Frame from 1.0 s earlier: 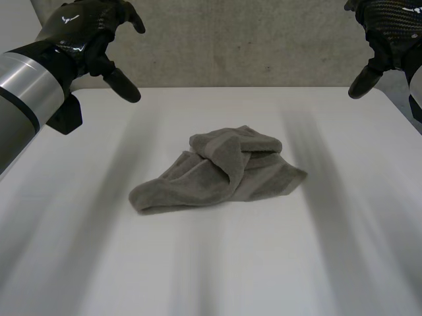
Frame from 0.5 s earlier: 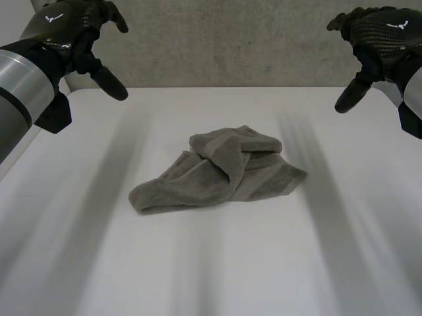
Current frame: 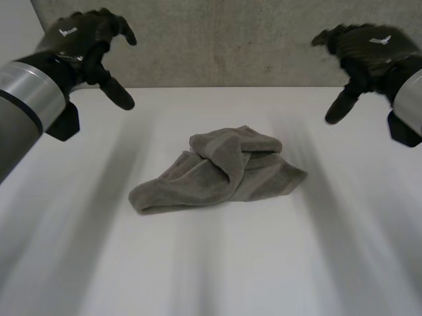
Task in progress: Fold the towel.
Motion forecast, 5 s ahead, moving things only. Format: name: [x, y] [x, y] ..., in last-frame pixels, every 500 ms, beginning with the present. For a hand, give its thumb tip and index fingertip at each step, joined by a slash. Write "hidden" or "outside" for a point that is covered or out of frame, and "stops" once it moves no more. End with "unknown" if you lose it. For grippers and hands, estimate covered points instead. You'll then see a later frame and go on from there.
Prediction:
gray towel: [221, 171] [221, 171] [232, 178] [261, 201] [267, 207] [273, 210] [279, 211] [260, 86] [249, 134] [248, 208] [251, 208]
left robot hand: [131, 106]/[134, 43] [165, 167]/[175, 122] [159, 183]/[173, 140] [172, 199]/[192, 157] [187, 206]/[208, 164] [188, 220]/[211, 181] [187, 198]/[206, 175] [161, 69]/[174, 57] [152, 143]/[167, 120] [153, 228]/[169, 201] [150, 217]/[164, 201]
right robot hand: [330, 121]/[313, 44] [237, 181]/[211, 135] [271, 181]/[257, 151] [331, 195]/[296, 151] [301, 218]/[268, 177] [313, 225]/[286, 194] [328, 243]/[303, 212] outside [332, 227]/[298, 187] [321, 226]/[293, 192] [304, 223]/[285, 201]

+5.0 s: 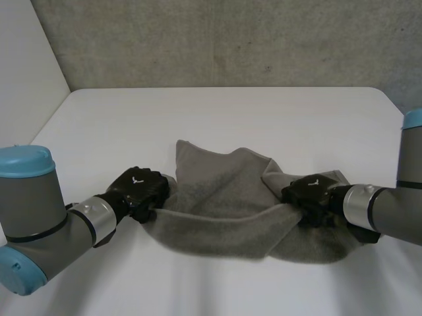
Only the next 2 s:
gray towel: [251, 208] [256, 207] [251, 136] [231, 100] [232, 172]
left robot hand: [150, 217]/[164, 201] [143, 220]/[159, 201] [132, 130]/[145, 113] [126, 115]/[139, 96] [133, 208]/[146, 188]
right robot hand: [304, 223]/[285, 201] [324, 224]/[300, 198] [331, 141]/[306, 117] [321, 129]/[297, 102] [318, 218]/[291, 194]

